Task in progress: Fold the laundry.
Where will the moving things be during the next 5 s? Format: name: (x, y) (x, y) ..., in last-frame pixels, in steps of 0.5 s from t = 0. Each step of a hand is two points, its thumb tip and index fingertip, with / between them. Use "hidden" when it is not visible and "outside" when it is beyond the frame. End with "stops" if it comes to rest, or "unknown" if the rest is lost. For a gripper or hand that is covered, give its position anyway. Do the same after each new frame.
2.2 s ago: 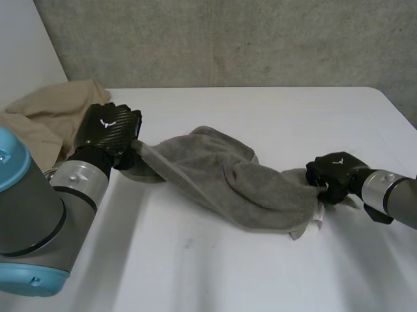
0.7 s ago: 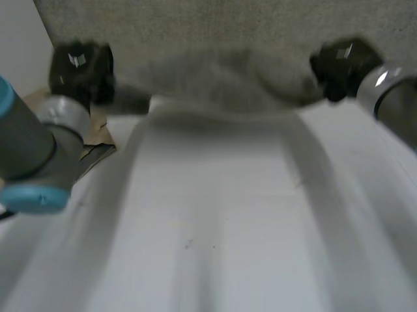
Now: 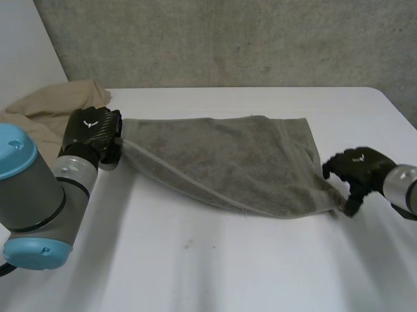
grey towel: (233, 162) (233, 162) (237, 177) (241, 192) (232, 109) (225, 101) (234, 176) (243, 197) (240, 189) stops
left robot hand: (116, 153)/(119, 138) (113, 152)/(116, 137) (110, 174)/(117, 157) (106, 197)/(118, 177) outside (119, 154)/(125, 138) (106, 215)/(117, 199) (113, 209)/(125, 193) (133, 168)/(145, 140) (134, 180)/(147, 129) (130, 191)/(143, 131)
right robot hand: (349, 214)/(326, 175) (341, 213)/(319, 174) (357, 208)/(335, 177) (372, 202)/(351, 181) outside (342, 153)/(332, 140) (386, 187)/(376, 175) (382, 187)/(367, 170) (353, 162)/(337, 128) (360, 191)/(341, 150) (375, 199)/(362, 175)

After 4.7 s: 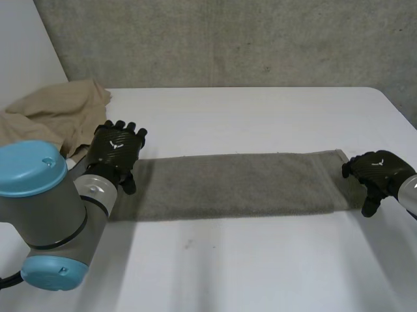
grey towel: (238, 186) (240, 186) (248, 190) (240, 200) (237, 205) (245, 205) (226, 213) (222, 214) stops
left robot hand: (130, 192)/(143, 132) (130, 190)/(143, 131) (129, 185)/(142, 124) (149, 186)/(166, 123) (175, 217)/(195, 157) (171, 222)/(190, 160) (155, 200)/(165, 135) (197, 214)/(204, 150) (199, 237)/(201, 176) (199, 226)/(206, 164) (202, 207)/(217, 143)
right robot hand: (367, 214)/(345, 175) (381, 189)/(373, 175) (280, 176)/(263, 153) (262, 194)/(235, 152) (296, 210)/(278, 181) (323, 216)/(311, 201) (218, 245)/(192, 218) (239, 227)/(212, 180) (251, 229)/(226, 179) (254, 234)/(235, 183) (257, 239)/(244, 184)

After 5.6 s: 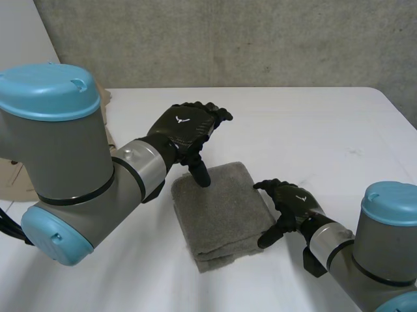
grey towel: (222, 214) (221, 209) (238, 198) (321, 169) (389, 147) (391, 148) (393, 150) stops
khaki shorts: (49, 140) (49, 140) (49, 140) (49, 140) (49, 140) (49, 140) (49, 140) (49, 140) (49, 140) (55, 135) (113, 159)
left robot hand: (205, 185)/(231, 118) (202, 186)/(227, 120) (200, 188)/(225, 122) (200, 187)/(224, 123) (197, 184)/(220, 120) (181, 170)/(200, 106) (165, 157)/(180, 92) (109, 127)/(115, 66) (48, 154)/(55, 107) (59, 130)/(65, 108) (114, 151)/(126, 111)
right robot hand: (261, 244)/(255, 187) (258, 223)/(250, 181) (256, 205)/(247, 177) outside outside outside outside (331, 105)/(319, 47) (246, 240)/(213, 185) (263, 237)/(234, 181) (283, 224)/(258, 169)

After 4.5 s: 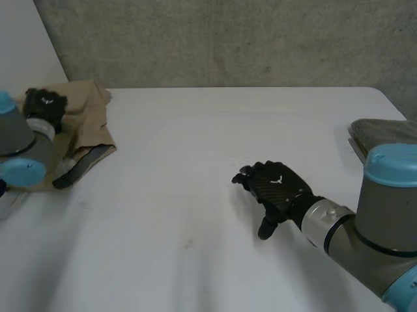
khaki shorts: (55, 135) (113, 159) (171, 182) (182, 187) (178, 184) (169, 174) (170, 180) (173, 185) stops
left robot hand: (59, 130)/(65, 108) (114, 151)/(126, 111) (169, 173)/(188, 114) (121, 179)/(139, 132) (110, 168)/(122, 136) (117, 102)/(120, 77) (129, 104)/(129, 84) (136, 118)/(138, 102) (137, 118)/(138, 102) (139, 120)/(141, 104) (136, 117)/(137, 101)
right robot hand: (263, 237)/(234, 181) (283, 224)/(258, 169) (303, 211)/(282, 156) (245, 249)/(222, 193) (228, 233)/(207, 189) (284, 131)/(267, 104) (261, 193)/(240, 146) (222, 259)/(200, 201) (196, 254)/(181, 213) (234, 229)/(216, 194) (236, 246)/(213, 200)

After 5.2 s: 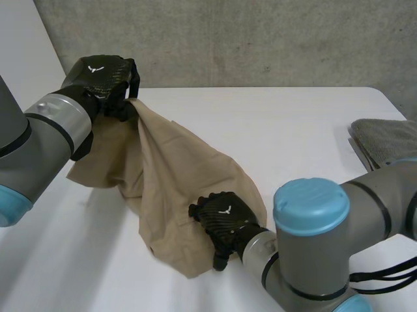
khaki shorts: (173, 185) (169, 183) (191, 173) (212, 162) (221, 143) (229, 157) (235, 165) (236, 163) (237, 160) (239, 156) (237, 147)
left robot hand: (132, 114)/(133, 98) (132, 114)/(134, 99) (134, 134)/(135, 119) (136, 155)/(137, 139) (134, 112)/(133, 83) (152, 84)/(151, 32) (162, 104)/(164, 44) (162, 196)/(171, 153) (165, 214)/(175, 185) (170, 184)/(179, 166) (152, 141)/(159, 124)
right robot hand: (218, 268)/(192, 214) (179, 282)/(162, 222) (246, 199)/(228, 160) (312, 116)/(295, 97) (335, 61)/(320, 35) (310, 79)/(303, 32) (302, 118)/(294, 64) (317, 190)/(295, 148) (321, 210)/(297, 178) (316, 194)/(300, 172) (324, 171)/(310, 150)

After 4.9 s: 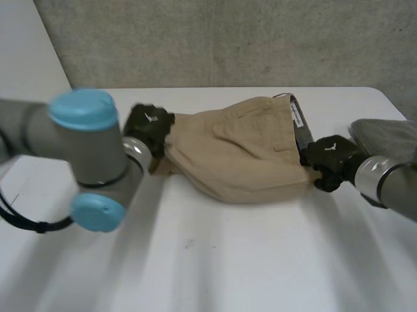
khaki shorts: (238, 151) (234, 152) (232, 164) (234, 165) (235, 145) (240, 127) (240, 186) (223, 188) (207, 190) (206, 209) (205, 221)
left robot hand: (160, 156)/(169, 136) (142, 152)/(151, 124) (143, 188)/(156, 148) (156, 195)/(166, 168) (141, 153)/(148, 133) (116, 83)/(121, 62) (138, 146)/(146, 129) (133, 207)/(145, 189) (128, 268)/(143, 250) (149, 204)/(165, 171) (161, 166)/(179, 123)
right robot hand: (318, 185)/(304, 163) (319, 164)/(305, 142) (303, 173)/(292, 150) (303, 179)/(291, 156) (317, 144)/(304, 120) (339, 76)/(324, 51) (307, 139)/(290, 117) (302, 181)/(283, 159) (297, 223)/(276, 202) (297, 238)/(276, 219) (296, 248)/(277, 229)

